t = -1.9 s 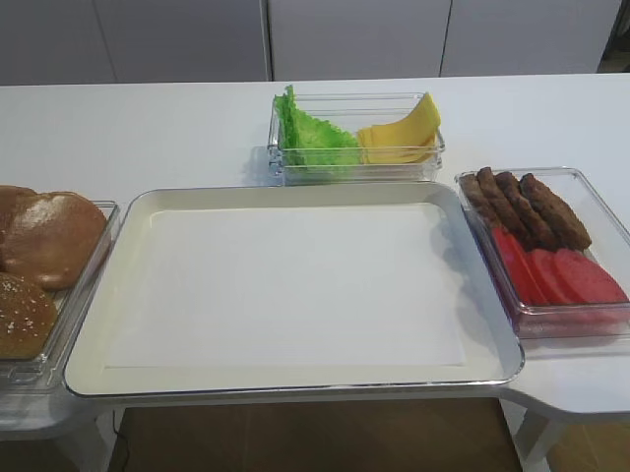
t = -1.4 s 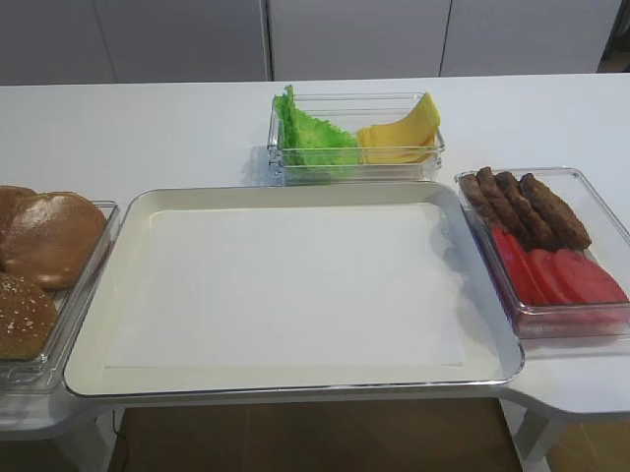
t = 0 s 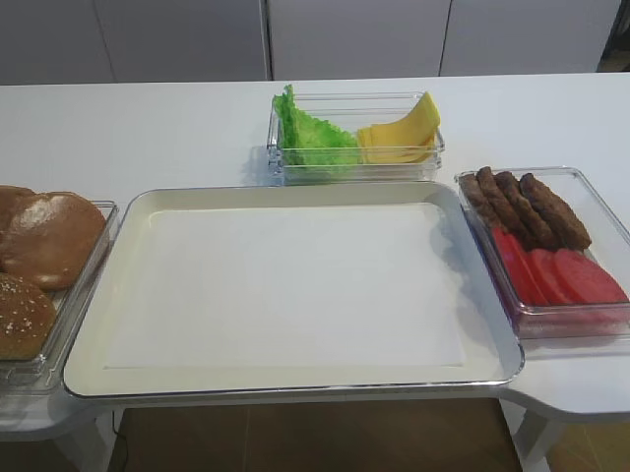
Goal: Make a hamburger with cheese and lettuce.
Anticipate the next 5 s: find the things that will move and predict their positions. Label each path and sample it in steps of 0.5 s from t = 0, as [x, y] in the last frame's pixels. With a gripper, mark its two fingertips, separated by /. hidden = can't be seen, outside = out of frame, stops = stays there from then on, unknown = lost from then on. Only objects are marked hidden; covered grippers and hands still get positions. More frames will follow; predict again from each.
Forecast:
bottom bun half: [4, 226] [4, 226] [4, 226] [4, 226] [4, 226] [4, 226] [4, 226] [4, 226] [2, 222] [0, 209] [0, 180]

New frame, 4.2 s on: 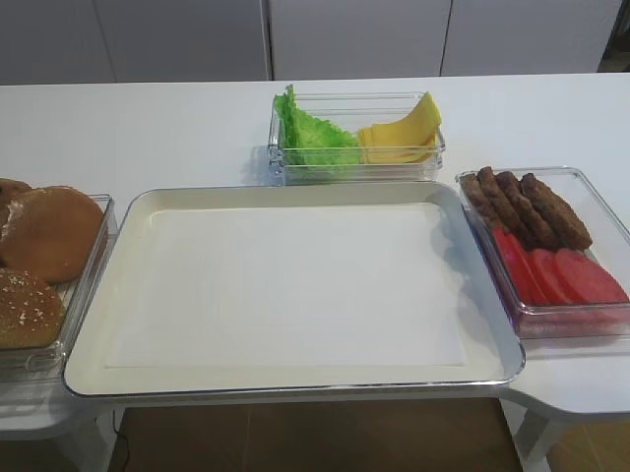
bottom bun half: [0, 218] [0, 201] [0, 160] [29, 139] [107, 167] [188, 201] [250, 228] [252, 237] [257, 245] [259, 249] [262, 254]
plain brown bun half: [50, 235] [50, 234] [45, 242] [42, 248] stops
robot's left gripper: outside outside outside outside [62, 117]/[73, 123] [179, 149]/[192, 159] [243, 168]/[254, 179] [243, 178]/[254, 189] [252, 181]/[264, 192] [255, 191]/[266, 202] [262, 191]/[279, 208]

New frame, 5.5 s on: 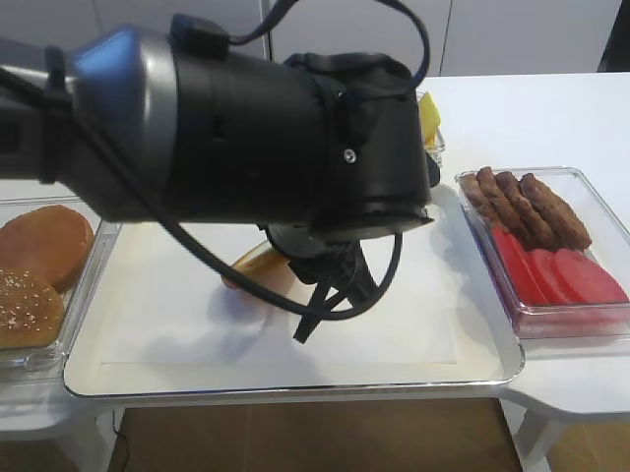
bottom bun half: [268, 265] [272, 272] [275, 276] stops
robot's left gripper: [266, 190]/[288, 212] [276, 191]/[300, 215] [285, 200]/[312, 226] [243, 188]/[270, 210] [92, 147]/[124, 155] outside/[2, 154] outside outside outside stops

